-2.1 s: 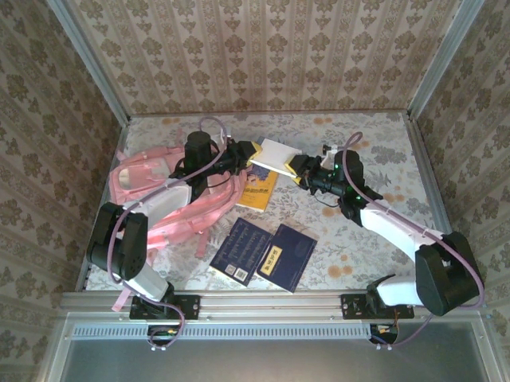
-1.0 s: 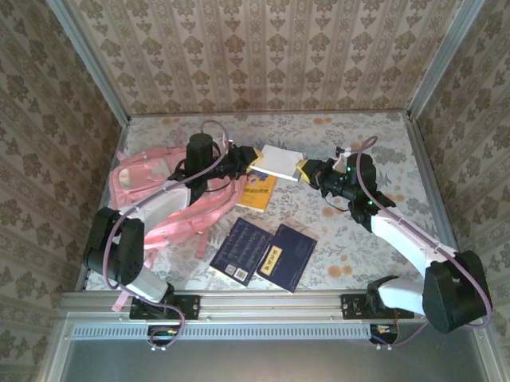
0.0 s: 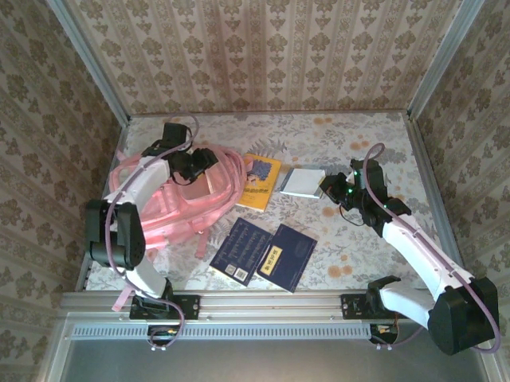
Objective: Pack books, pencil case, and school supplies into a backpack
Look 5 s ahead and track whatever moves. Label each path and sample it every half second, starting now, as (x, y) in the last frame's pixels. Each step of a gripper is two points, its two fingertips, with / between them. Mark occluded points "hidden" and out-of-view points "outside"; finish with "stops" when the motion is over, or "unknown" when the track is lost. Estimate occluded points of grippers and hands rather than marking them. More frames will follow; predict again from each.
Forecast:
white notebook: (303, 183) (306, 185) (308, 184) (309, 171) (282, 179) hidden hidden hidden hidden hidden hidden
pink backpack: (175, 194) (178, 192) (188, 186) (232, 187) (233, 178) (231, 176) (229, 175) (224, 172) (223, 170) (222, 168) (225, 177)
robot's left gripper: (192, 172)/(205, 164) (200, 166)/(203, 164) (203, 151)/(203, 151) (210, 144)/(210, 144) (209, 141)/(209, 141) (212, 139)/(212, 139) (223, 134)/(223, 134) (213, 133)/(213, 133) (201, 130)/(202, 130) (213, 130)/(213, 130) (228, 146)/(238, 142)
robot's right gripper: (322, 182)/(323, 183) (323, 184)/(324, 185) (328, 184)/(328, 184) (330, 168)/(331, 169) (303, 177)/(304, 178) (273, 173)/(274, 173) (227, 183)/(227, 184) (211, 172)/(227, 184) (275, 176)/(297, 186) (291, 201)/(315, 206) (295, 215)/(319, 220)

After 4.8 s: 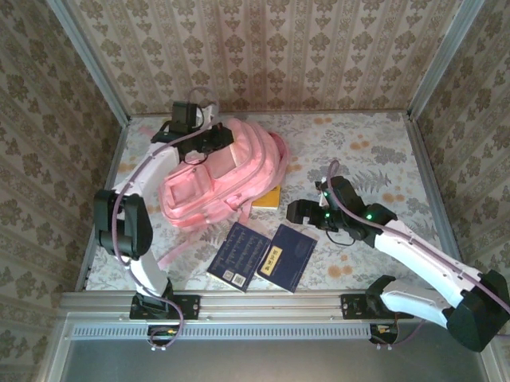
navy book with yellow label: (287, 258) (287, 258) (288, 258) (289, 258) (291, 259) (289, 254) (286, 247) (284, 242) (285, 242) (290, 242) (295, 241)
navy book with QR codes: (239, 257) (239, 257) (241, 256) (243, 255) (246, 254) (244, 250) (241, 246) stops
robot's left gripper: (224, 138)/(225, 138) (209, 141)/(224, 137) (205, 206)/(221, 204) (227, 245)/(245, 249) (257, 238)/(272, 241) (258, 231)/(273, 232) (227, 225)/(243, 225) (247, 230)/(265, 232) (253, 235)/(270, 237) (260, 238)/(277, 241) (266, 234)/(282, 237)
robot's right gripper: (289, 212)/(314, 216) (300, 215)/(325, 221) (293, 219)/(317, 222) (290, 231)/(314, 235) (298, 248)/(315, 259) (296, 243)/(310, 257) (288, 210)/(301, 222) (302, 220)/(318, 232) (304, 224)/(320, 236) (305, 225)/(322, 236) (301, 235)/(317, 246)

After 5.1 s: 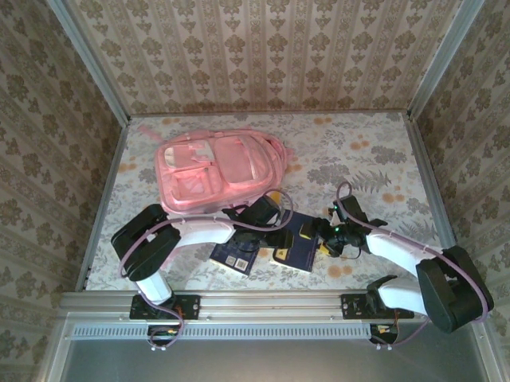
navy book with yellow label: (296, 241) (294, 238) (291, 236) (290, 235) (296, 237) (295, 225) (288, 214) (287, 207) (278, 194) (265, 177) (268, 174)
robot's left gripper: (268, 234)/(283, 236) (272, 234)/(280, 236) (272, 234)/(278, 235) (274, 234)/(280, 236) (276, 236)/(283, 237) (255, 222)/(273, 223) (261, 209)/(275, 204) (270, 193)/(276, 189) (264, 188)/(265, 187) (237, 170)/(238, 169) (243, 173)/(244, 172)
robot's right gripper: (301, 234)/(316, 246) (302, 231)/(314, 243) (301, 225)/(311, 237) (295, 223)/(303, 234) (301, 235)/(303, 237) (303, 222)/(304, 223) (296, 212)/(297, 213) (296, 207)/(297, 208) (295, 201)/(299, 207) (303, 190)/(306, 202) (284, 183)/(288, 191)

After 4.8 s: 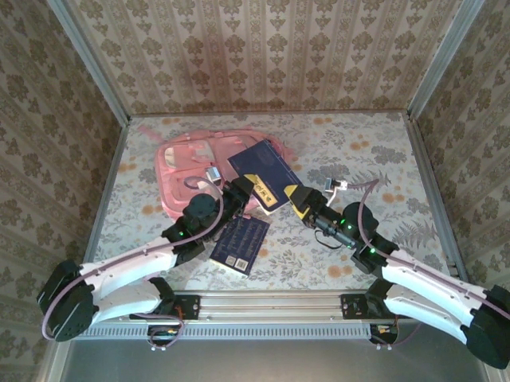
navy book with yellow label: (265, 177) (273, 171) (312, 177) (326, 193) (328, 194) (330, 196) (329, 197) (327, 199) (328, 199) (325, 191) (306, 177)
robot's left gripper: (241, 173)/(241, 172) (246, 171)/(247, 170) (212, 179)/(223, 170) (225, 155)/(238, 149) (237, 151)/(247, 144) (236, 155)/(246, 148) (239, 157)/(248, 151) (242, 150)/(249, 145) (244, 151)/(244, 151) (226, 133)/(226, 133) (192, 138)/(192, 138)
robot's right gripper: (288, 188)/(292, 198) (285, 180)/(286, 183) (321, 186)/(321, 187) (333, 199)/(334, 200) (337, 201)/(339, 202) (339, 201)/(340, 202) (336, 205)/(337, 206) (335, 205)/(336, 206) (336, 204)/(337, 205) (335, 197)/(336, 198) (321, 181)/(322, 182)

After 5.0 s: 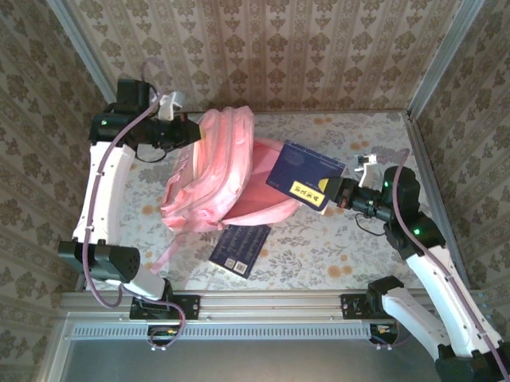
pink backpack: (226, 171) (227, 168) (229, 167) (232, 168) (231, 168) (228, 165) (229, 164) (225, 161) (208, 154) (150, 159) (189, 182)
navy book with yellow label: (306, 177) (271, 182) (249, 164) (229, 169) hidden hidden hidden hidden hidden hidden hidden
robot's left gripper: (192, 138)/(193, 138) (196, 133)/(196, 133) (198, 126)/(198, 126) (202, 129)/(202, 128) (200, 128)/(200, 127) (178, 128)/(179, 128) (143, 131)/(143, 131) (179, 123)/(179, 123) (138, 120)/(139, 120) (133, 117)/(133, 117) (143, 119)/(160, 118)
robot's right gripper: (322, 181)/(323, 182) (289, 179)/(290, 179) (260, 165)/(261, 166) (233, 172)/(235, 173) (210, 177)/(225, 185) (253, 147)/(274, 155) (270, 162)/(292, 167) (254, 143)/(273, 149) (260, 119)/(278, 128) (281, 164)/(302, 166) (274, 207)/(296, 206)

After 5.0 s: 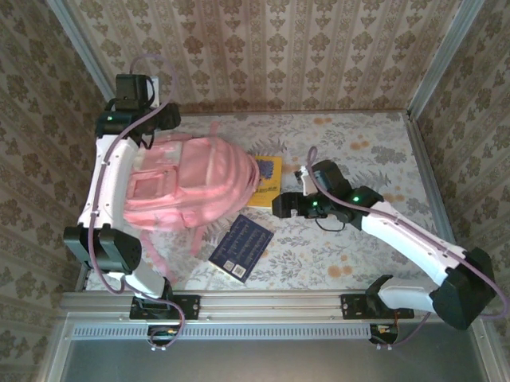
robot's left gripper: (143, 119)/(161, 118) (166, 201)/(184, 192) (190, 258)/(206, 247) (193, 264)/(207, 253) (194, 263)/(208, 254) (210, 252)/(220, 246) (214, 248)/(225, 243) (212, 245)/(224, 238) (212, 243)/(224, 235) (212, 237)/(221, 231) (210, 238)/(220, 232)
robot's right gripper: (274, 207)/(296, 206) (261, 224)/(284, 220) (246, 221)/(267, 218) (243, 228)/(263, 225) (253, 240)/(271, 239) (254, 244)/(272, 244) (256, 243)/(274, 243) (257, 239)/(275, 240) (258, 237)/(275, 240) (258, 237)/(275, 240) (255, 232)/(273, 238)

